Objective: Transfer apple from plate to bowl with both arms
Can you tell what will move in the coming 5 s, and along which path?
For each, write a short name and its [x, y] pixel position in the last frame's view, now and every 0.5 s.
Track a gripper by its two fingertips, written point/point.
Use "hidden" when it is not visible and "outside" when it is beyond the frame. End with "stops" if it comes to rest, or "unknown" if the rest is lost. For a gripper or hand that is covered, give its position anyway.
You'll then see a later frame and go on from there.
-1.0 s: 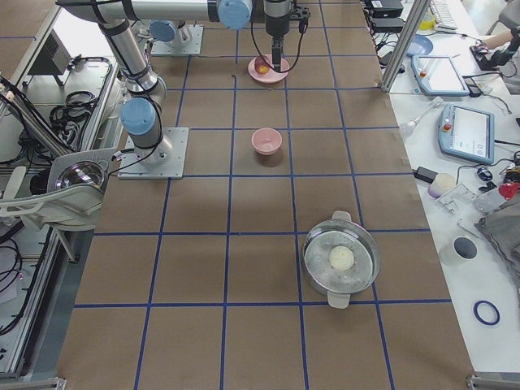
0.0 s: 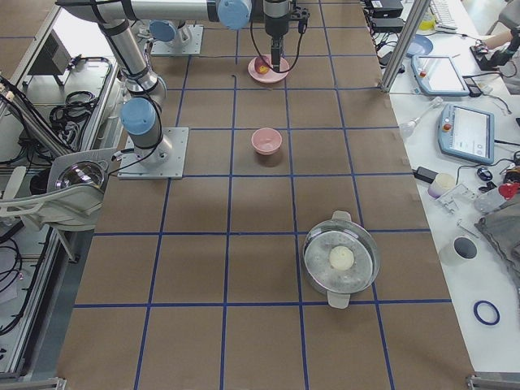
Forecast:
red-yellow apple: [262, 67] [262, 67] [262, 67] [262, 67] [262, 67] hidden hidden hidden [262, 67] [265, 64] [272, 58]
small pink bowl: [266, 141] [266, 141] [266, 141] [266, 141] [266, 141] [266, 141] [266, 141] [266, 141] [266, 141] [271, 140] [277, 131]
left gripper: outside outside outside outside outside outside [273, 40]/[273, 30] [270, 53]/[270, 44] [267, 66]/[266, 58] [269, 66]/[268, 59] [276, 60]/[275, 53]
right gripper: [275, 70]/[275, 63] [275, 71]/[275, 63] [276, 71]/[276, 64] [276, 71]/[276, 64] [276, 71]/[276, 64] [285, 96]/[285, 88] [293, 124]/[293, 115] [284, 139]/[284, 130] [274, 155]/[275, 145] [275, 157]/[276, 150] [281, 146]/[281, 142]

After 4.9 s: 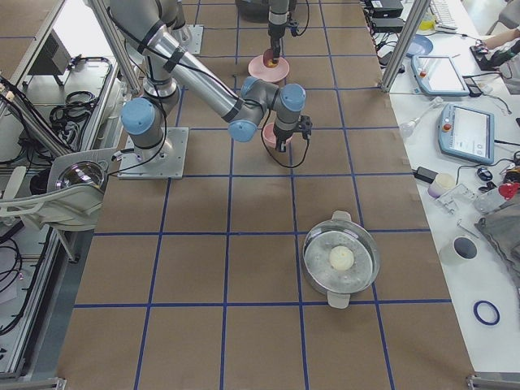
red-yellow apple: [271, 59] [276, 54] [280, 50] [278, 55] hidden hidden hidden hidden [269, 97] stops
small pink bowl: [277, 136] [276, 118] [275, 101] [269, 98] stops
left gripper: [275, 62]/[274, 54] [280, 57]/[279, 50] [285, 52]/[283, 46] [282, 57]/[280, 51] [280, 65]/[279, 57] [278, 73]/[277, 64] [276, 81]/[275, 71] [279, 68]/[279, 58] [284, 52]/[283, 42] outside outside
right gripper: [281, 151]/[281, 147] [279, 134]/[279, 130] [278, 117]/[278, 113] [272, 112]/[272, 108] [276, 117]/[276, 112] [281, 124]/[281, 116] [286, 130]/[286, 121] [290, 121]/[290, 112] [294, 110]/[294, 101] [294, 99]/[294, 90] [292, 88]/[292, 80]

